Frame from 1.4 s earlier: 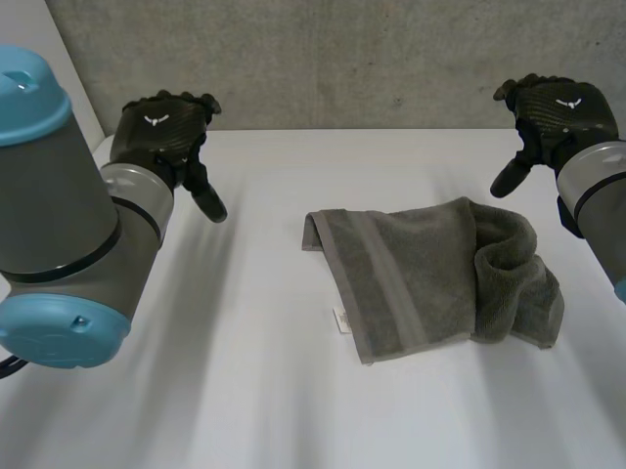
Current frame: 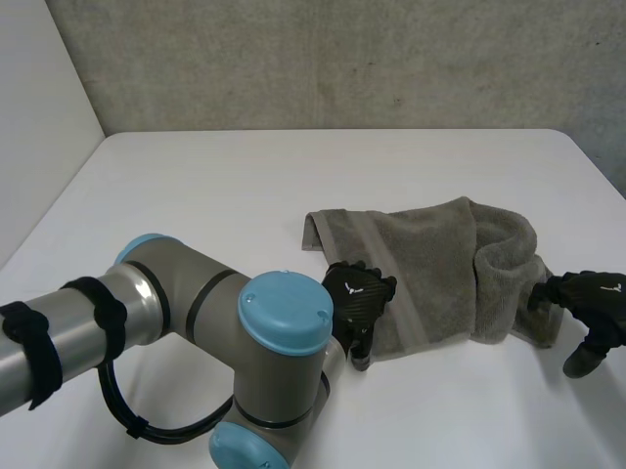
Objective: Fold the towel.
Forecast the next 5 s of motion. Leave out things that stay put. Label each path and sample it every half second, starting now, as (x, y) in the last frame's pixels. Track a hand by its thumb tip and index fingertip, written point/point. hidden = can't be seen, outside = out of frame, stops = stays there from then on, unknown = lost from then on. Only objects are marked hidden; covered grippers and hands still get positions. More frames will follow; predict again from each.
grey towel: (436, 277) (436, 277) (436, 277) (436, 277) (413, 286) (390, 295) (377, 301) (383, 299) (382, 303) (376, 298) (374, 297)
left robot hand: (361, 364)/(392, 283) (334, 345)/(362, 258) (307, 325)/(332, 233) (281, 306)/(302, 207) (255, 306)/(273, 209) (230, 306)/(243, 211) (227, 342)/(241, 250) (254, 336)/(270, 274) (242, 298)/(258, 245) (241, 268)/(257, 195) (192, 289)/(205, 193)
right robot hand: (571, 370)/(533, 303) (546, 342)/(509, 277) (521, 314)/(484, 251) (496, 285)/(460, 225) (491, 296)/(447, 235) (486, 306)/(434, 245) (491, 341)/(437, 273) (489, 300)/(456, 252) (473, 273)/(440, 241) (462, 278)/(425, 217) (495, 314)/(453, 250)

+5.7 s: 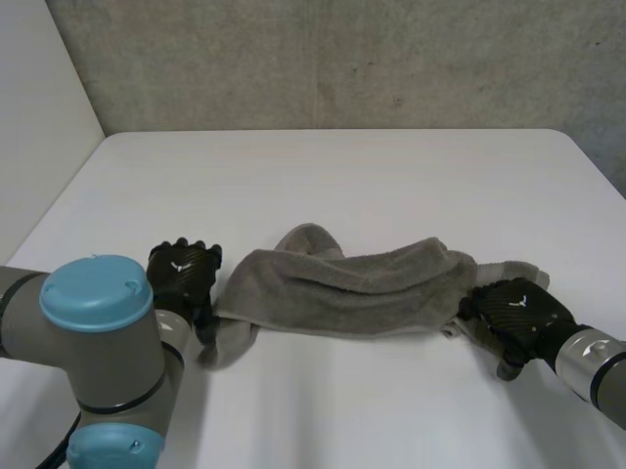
grey towel: (367, 293) (366, 293) (365, 293) (364, 293) (367, 292) (372, 286) (364, 270) (338, 108) (320, 175) (319, 243) (323, 238)
left robot hand: (208, 337)/(216, 256) (214, 349)/(227, 264) (220, 362)/(237, 272) (226, 372)/(247, 279) (233, 374)/(252, 283) (240, 327)/(251, 276) (197, 265)/(215, 203) outside (190, 219)/(201, 162) (197, 295)/(211, 243) (191, 291)/(205, 240)
right robot hand: (506, 374)/(464, 312) (502, 352)/(467, 300) (498, 330)/(470, 289) (497, 308)/(476, 276) (509, 292)/(491, 262) (515, 279)/(499, 250) (532, 245)/(507, 218) outside (474, 193)/(444, 144) (471, 296)/(444, 256) (503, 288)/(482, 252)

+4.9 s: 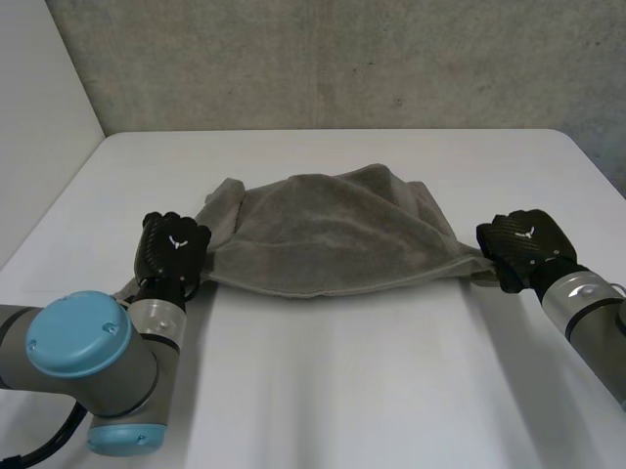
grey towel: (323, 237) (323, 240) (323, 243) (323, 246) (323, 246) (323, 237) (323, 240) (321, 232) (322, 198) (324, 146) (327, 94)
left robot hand: (191, 291)/(205, 239) (191, 292)/(206, 240) (191, 292)/(206, 241) (191, 293)/(206, 241) (192, 294)/(207, 242) (191, 291)/(205, 239) (191, 292)/(206, 240) (189, 288)/(205, 235) (174, 234)/(188, 187) (148, 148)/(161, 109) (123, 62)/(133, 31)
right robot hand: (506, 286)/(485, 250) (491, 297)/(469, 259) (476, 308)/(452, 268) (462, 319)/(435, 277) (456, 320)/(430, 277) (462, 304)/(440, 266) (456, 311)/(434, 271) (469, 293)/(450, 253) outside outside outside

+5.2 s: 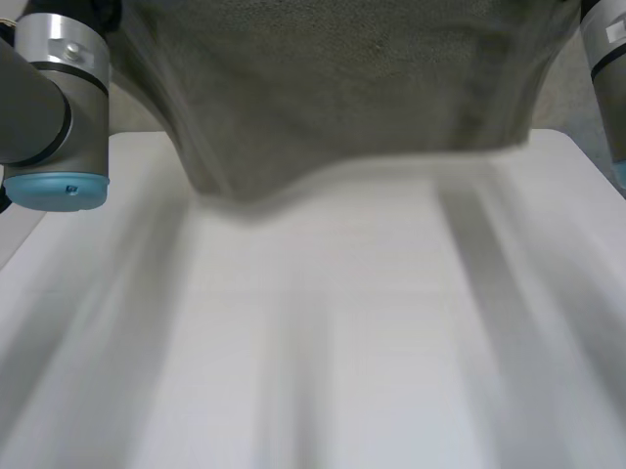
grey towel: (328, 73) (325, 155) (323, 216) (325, 192) (327, 169) (325, 155) (320, 164) (322, 192) (327, 230) (327, 254) (330, 262)
left robot hand: (112, 27)/(122, 0) (148, 161)/(162, 122) (171, 261)/(188, 209) (140, 222)/(158, 161) (110, 184)/(127, 112) (113, 129)/(129, 58) (132, 150)/(146, 87) (120, 214)/(135, 149) (117, 235)/(137, 173) (154, 226)/(175, 166) (152, 229)/(168, 142)
right robot hand: outside outside (467, 285)/(436, 248) (505, 226)/(475, 182) (542, 167)/(515, 117) (547, 110)/(518, 63) (520, 134)/(492, 90) (533, 199)/(500, 151) (555, 224)/(518, 177) (514, 223)/(483, 175) (513, 243)/(481, 176)

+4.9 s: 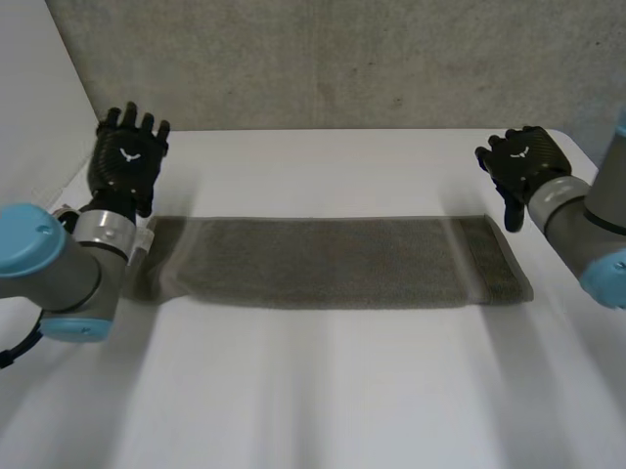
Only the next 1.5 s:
grey towel: (330, 262) (330, 262) (381, 265) (369, 268)
left robot hand: (145, 212)/(164, 126) (180, 296)/(185, 205) (194, 278)/(206, 178) (211, 255)/(222, 149)
right robot hand: (513, 227)/(481, 158) (513, 311)/(481, 249) (579, 252)/(559, 221) (424, 257)/(392, 218)

